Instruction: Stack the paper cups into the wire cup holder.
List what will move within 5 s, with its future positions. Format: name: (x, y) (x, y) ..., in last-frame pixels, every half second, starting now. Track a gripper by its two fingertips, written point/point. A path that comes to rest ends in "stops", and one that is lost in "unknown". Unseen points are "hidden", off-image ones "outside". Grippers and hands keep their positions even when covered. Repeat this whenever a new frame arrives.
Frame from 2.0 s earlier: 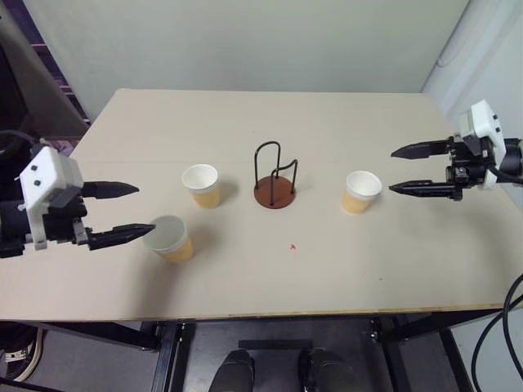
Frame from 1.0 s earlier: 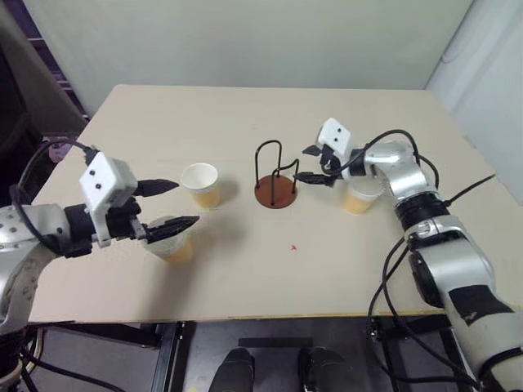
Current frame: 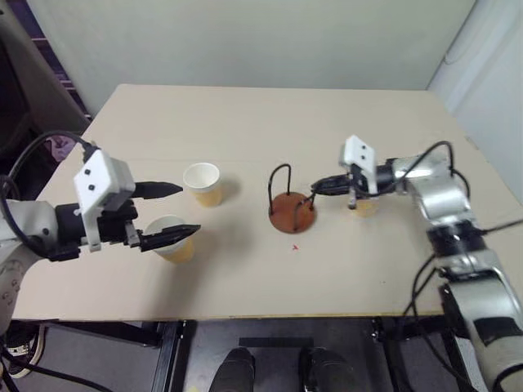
wire cup holder with wooden base: (292, 203) (288, 239) stops
yellow and white paper cup: (360, 192) (357, 192) (360, 192) (359, 191) (357, 190) (348, 185) (314, 206) (287, 235) (290, 235) stops
yellow and white paper cup: (168, 238) (168, 238) (168, 238) (168, 238) (168, 238) (168, 238) (167, 238) (166, 238) (166, 238) (176, 222) (200, 180)
left gripper: (183, 189)/(202, 226) (202, 198)/(215, 236) (200, 197)/(213, 234) (205, 194)/(218, 233) (209, 191)/(222, 231) (210, 190)/(224, 229) (206, 190)/(220, 229) (196, 194)/(208, 233) (153, 219)/(160, 260) (156, 221)/(158, 257) (181, 184)/(185, 206)
right gripper: (312, 186)/(311, 191) (309, 220)/(308, 226) (314, 212)/(311, 238) (330, 204)/(326, 224) (346, 195)/(340, 209) (350, 182)/(343, 194) (319, 190)/(320, 207) (295, 192)/(306, 226) (295, 182)/(312, 228) (301, 181)/(319, 232) (317, 180)/(331, 229)

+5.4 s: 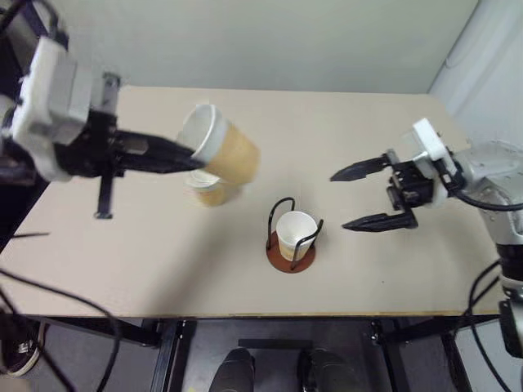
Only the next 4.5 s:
yellow and white paper cup: (219, 146) (278, 181) (298, 211) (302, 222) (306, 230) (306, 230) (306, 230) (305, 230) (304, 230) (299, 230)
yellow and white paper cup: (206, 185) (206, 185) (208, 185) (210, 185) (212, 185) (212, 178) (224, 154) (267, 177) (299, 197) (299, 220)
left gripper: (201, 154)/(207, 165) (262, 186)/(266, 197) (266, 200)/(264, 212) (223, 184)/(224, 204) (196, 176)/(199, 202) (203, 176)/(208, 192) (217, 156)/(226, 167) (258, 179)/(264, 191) (289, 199)/(293, 214) (282, 171)/(277, 202)
right gripper: (329, 180)/(342, 226) (363, 170)/(365, 214) (364, 167)/(362, 210) (353, 157)/(349, 199) (344, 149)/(338, 190) (349, 151)/(341, 192) (356, 154)/(348, 194) (381, 162)/(375, 205) (404, 165)/(397, 212) (383, 174)/(381, 219)

